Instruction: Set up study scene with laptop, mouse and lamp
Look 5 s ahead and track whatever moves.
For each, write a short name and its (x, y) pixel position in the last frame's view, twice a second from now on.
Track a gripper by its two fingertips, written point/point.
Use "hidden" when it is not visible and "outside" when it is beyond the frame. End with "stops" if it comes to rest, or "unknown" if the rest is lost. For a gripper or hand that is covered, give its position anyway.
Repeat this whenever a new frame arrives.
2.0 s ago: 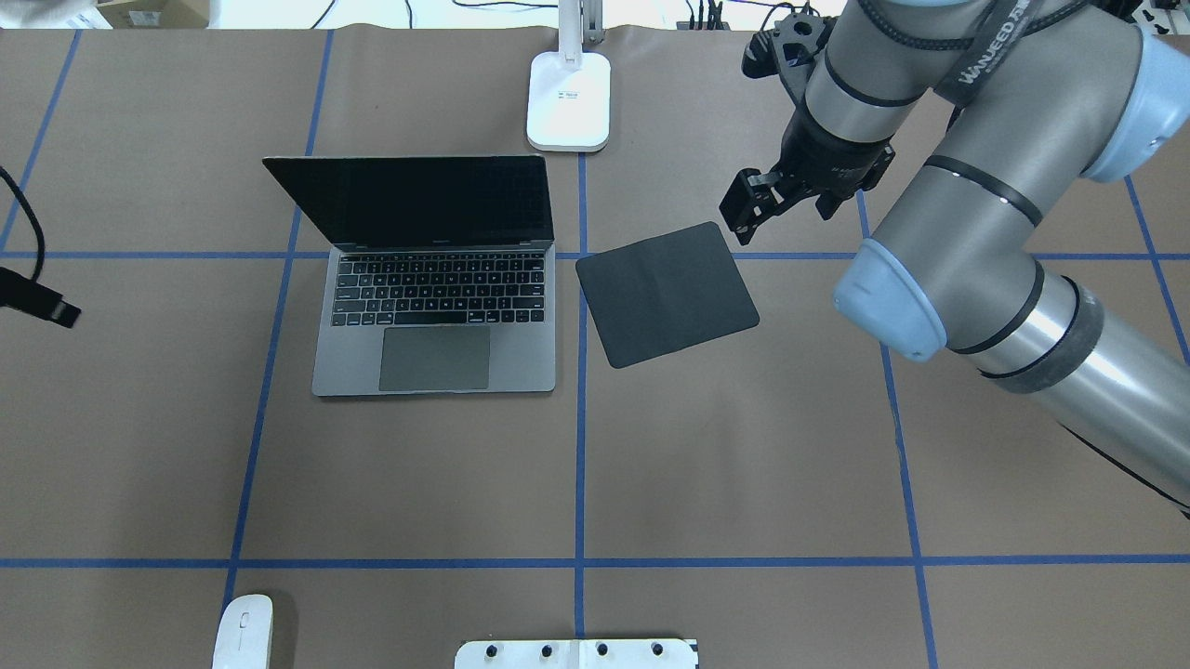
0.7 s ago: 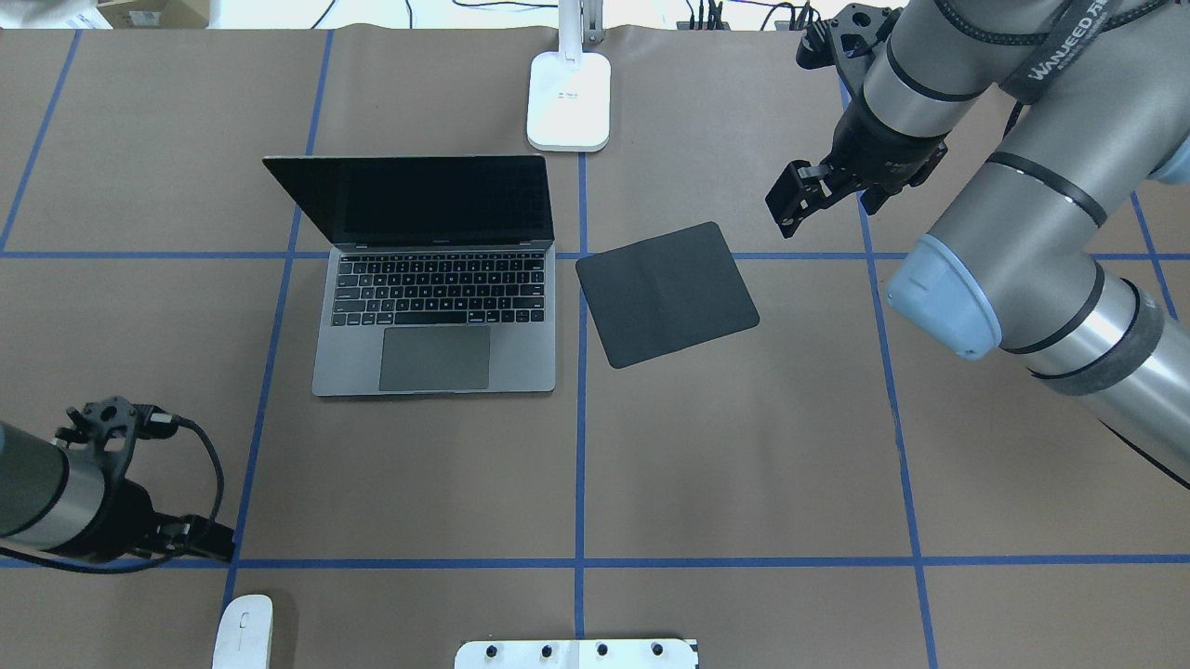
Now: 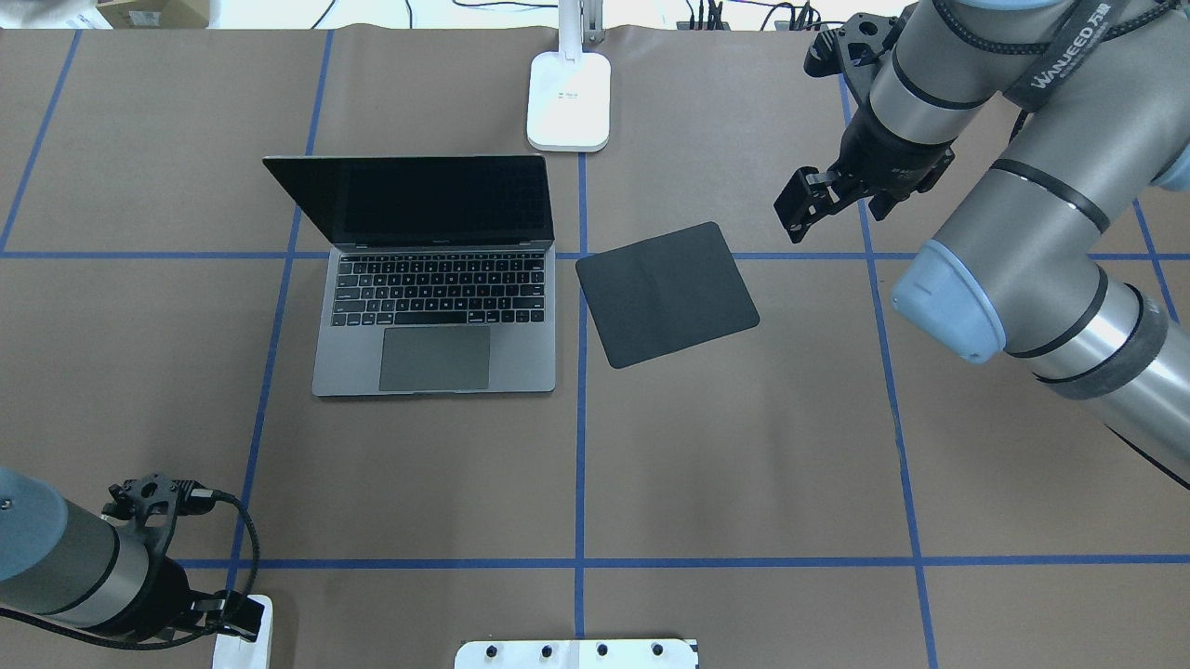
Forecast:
white computer mouse: (244, 636) (244, 636) (244, 636) (244, 636) (244, 635) (249, 631) (254, 627) (269, 600) (289, 565) (364, 510) (440, 461)
robot's left gripper: (178, 630)/(254, 632) (196, 660)/(275, 659) (203, 665)/(274, 666) (206, 665)/(273, 667) (218, 666)/outside (221, 663)/(274, 666) (228, 644)/(281, 646) (238, 617)/(289, 620) (258, 578)/(308, 580) (335, 518)/(383, 520) (427, 463)/(477, 467)
robot's right gripper: (794, 235)/(870, 214) (802, 241)/(878, 220) (804, 243)/(879, 222) (803, 242)/(879, 222) (804, 244)/(879, 223) (804, 244)/(879, 223) (804, 245)/(879, 224) (804, 245)/(879, 225) (805, 246)/(880, 225) (808, 248)/(883, 228) (814, 252)/(889, 232)

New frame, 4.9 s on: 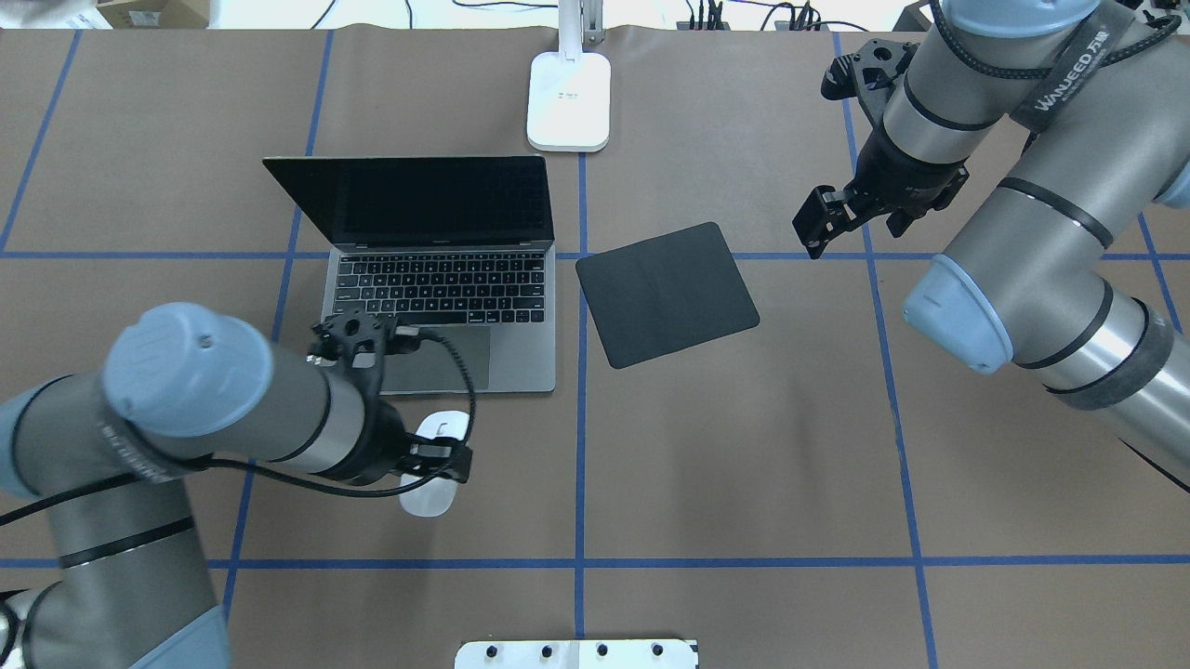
white computer mouse: (435, 463) (481, 441) (582, 385) (624, 336) (636, 294) (625, 267) (622, 282) (620, 303) stops
robot's left gripper: (409, 471)/(458, 475) (485, 428)/(535, 433) (561, 391)/(612, 395) (605, 343)/(656, 345) (619, 292)/(667, 292) (602, 271)/(649, 270) (599, 273)/(646, 270) (604, 271)/(654, 267) (599, 270)/(665, 265) (542, 306)/(615, 304) (372, 286)/(451, 300)
robot's right gripper: (813, 251)/(888, 231) (820, 257)/(894, 237) (824, 259)/(898, 239) (825, 258)/(899, 238) (826, 257)/(900, 238) (826, 258)/(900, 238) (826, 258)/(900, 238) (826, 258)/(900, 238) (830, 254)/(903, 235) (861, 228)/(937, 213) (1005, 180)/(1085, 172)

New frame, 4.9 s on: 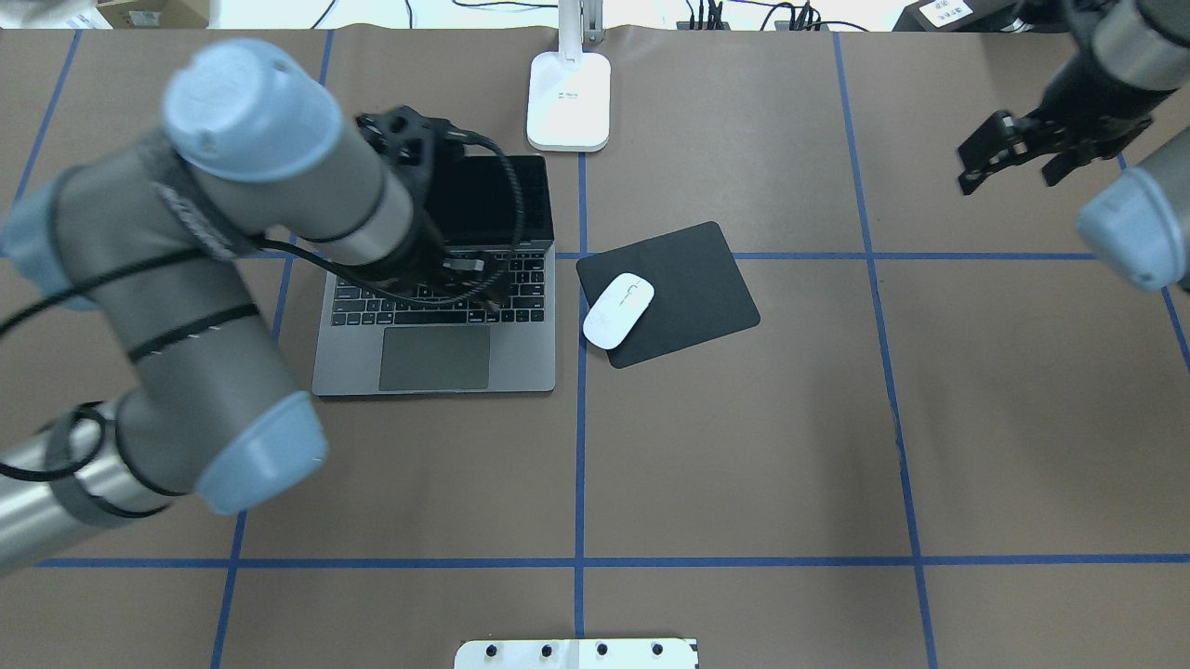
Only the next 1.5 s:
robot's left gripper: (413, 296)/(492, 306) (166, 230)/(239, 255) outside outside
robot's right gripper: (966, 189)/(1045, 180) (1152, 169)/outside outside outside

